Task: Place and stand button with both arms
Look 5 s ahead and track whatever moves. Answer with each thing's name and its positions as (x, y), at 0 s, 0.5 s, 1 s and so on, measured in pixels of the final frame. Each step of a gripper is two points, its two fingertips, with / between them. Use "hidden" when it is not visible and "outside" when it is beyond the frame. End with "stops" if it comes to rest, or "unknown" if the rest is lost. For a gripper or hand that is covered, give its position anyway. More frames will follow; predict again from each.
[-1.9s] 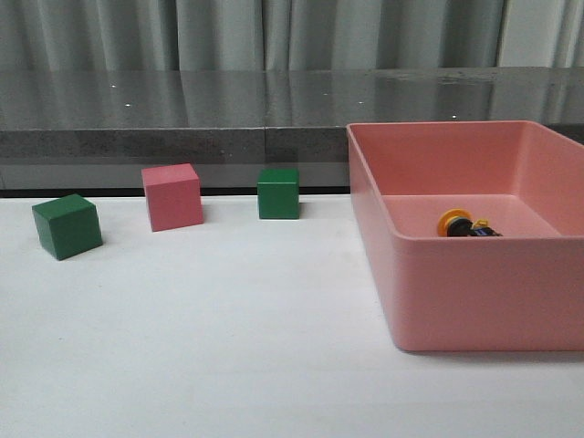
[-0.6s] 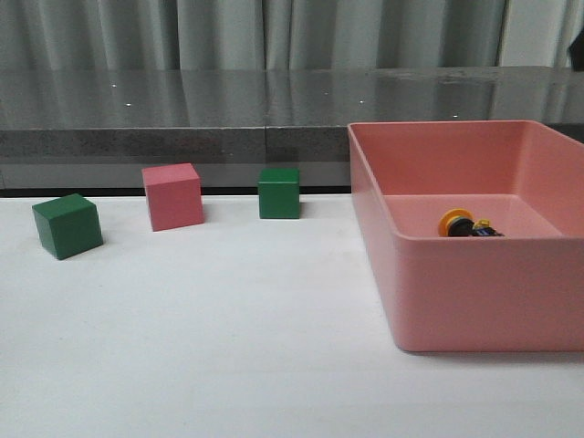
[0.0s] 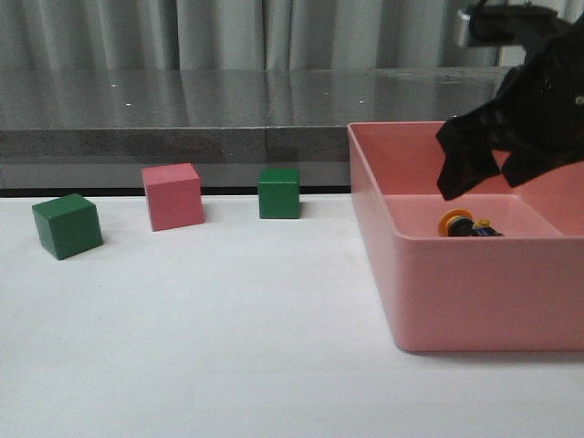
yellow push button switch: (473, 234) (468, 235) (365, 107) (263, 213) (203, 283) stops
robot's right gripper: (452, 187)/(504, 179) (459, 246)/(485, 241) (358, 111)/(381, 105) (215, 221)/(224, 202) (201, 292)/(208, 270) (182, 215)/(202, 182) outside outside stops

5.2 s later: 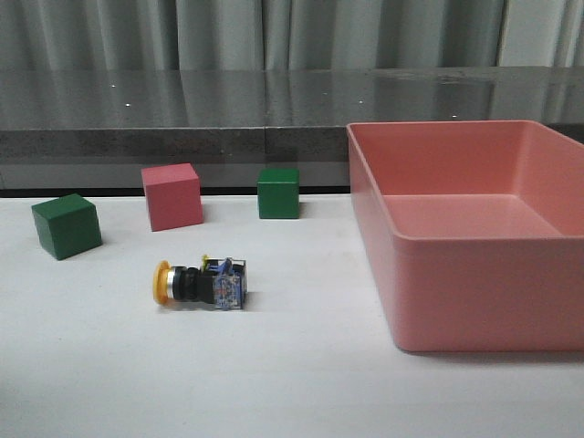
yellow push button switch: (202, 283) (202, 283) (202, 283) (202, 283) (195, 264) (180, 217) (164, 170) (156, 157) (158, 192) (161, 228) (163, 242)
robot's left gripper: outside (96, 145)/(121, 150) (174, 158)/(186, 171) (200, 227)/(203, 250) (206, 247)/(202, 275) (198, 293)/(196, 310) (156, 192)/(149, 204) (148, 164)/(134, 181) (155, 215)/(137, 231) (156, 228)/(138, 245) (166, 228)/(142, 252)

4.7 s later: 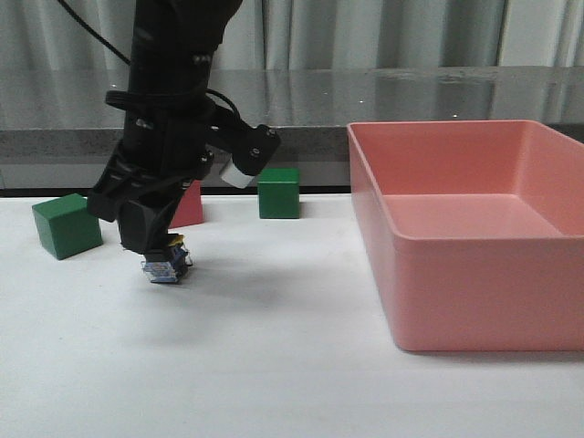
robot's left gripper: (160, 230)/(143, 247) (168, 220)/(141, 249) (89, 98)/(74, 122) outside outside outside stops

